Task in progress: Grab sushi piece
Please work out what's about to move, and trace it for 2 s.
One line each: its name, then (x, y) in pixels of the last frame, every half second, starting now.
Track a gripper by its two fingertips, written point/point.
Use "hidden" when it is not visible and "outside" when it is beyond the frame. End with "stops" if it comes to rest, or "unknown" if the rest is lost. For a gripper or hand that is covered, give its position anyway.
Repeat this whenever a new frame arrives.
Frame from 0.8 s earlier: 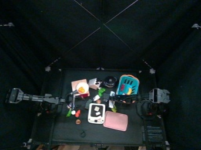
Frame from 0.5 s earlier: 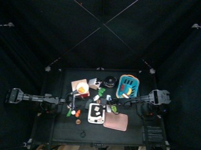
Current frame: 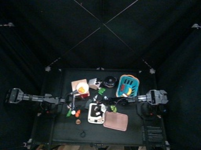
right gripper: (96, 107)/(94, 102) (94, 108)/(91, 103) (94, 109)/(91, 104) (94, 110)/(91, 105) (94, 112)/(91, 107)

